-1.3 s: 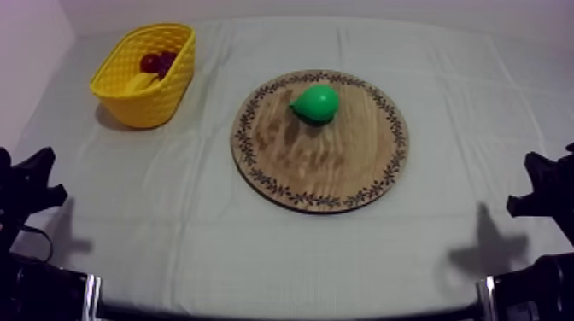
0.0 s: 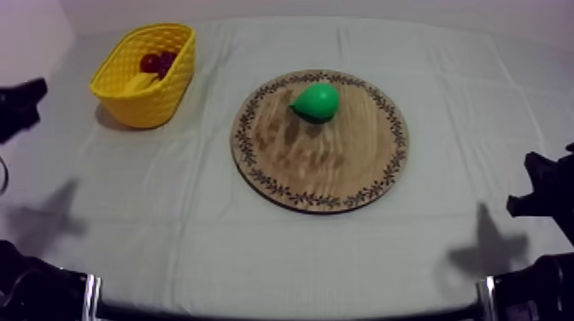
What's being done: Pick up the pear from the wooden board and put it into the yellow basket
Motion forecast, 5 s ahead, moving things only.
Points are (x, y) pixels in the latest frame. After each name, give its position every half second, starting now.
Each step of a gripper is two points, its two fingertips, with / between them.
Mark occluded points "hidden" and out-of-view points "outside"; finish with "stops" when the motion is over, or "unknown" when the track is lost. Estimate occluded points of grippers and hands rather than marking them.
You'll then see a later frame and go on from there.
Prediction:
robot's left gripper: (49, 92)/(49, 92) outside outside outside outside (275, 22)/(281, 31) (258, 20)/(280, 61) (283, 51)/(305, 97) (299, 76)/(319, 120) (304, 85)/(322, 125) (309, 87)/(322, 115)

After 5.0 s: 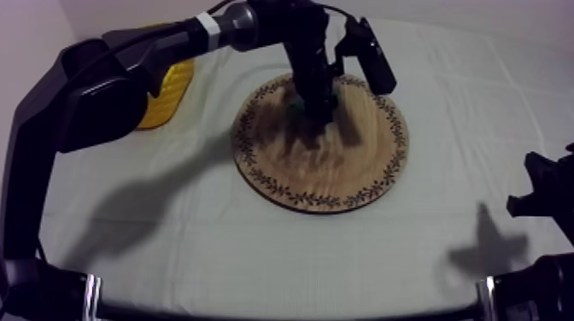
green pear: (316, 104) (291, 79) (219, 38) (158, 10) (134, 25) (130, 46) (134, 61) (140, 79) (145, 96) stops
robot's left gripper: (309, 87)/(322, 115) (290, 64)/(307, 88) (214, 41)/(240, 57) outside (121, 19)/(150, 19) (122, 49)/(150, 50) (111, 44)/(155, 46) (95, 16)/(128, 15) outside (19, 47)/(19, 47) (41, 136)/(41, 136)

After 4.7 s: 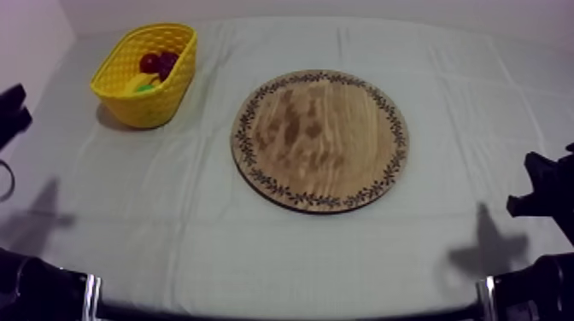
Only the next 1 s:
robot's left gripper: (24, 93)/(24, 93) (46, 147)/(46, 147) (48, 156)/(48, 156)

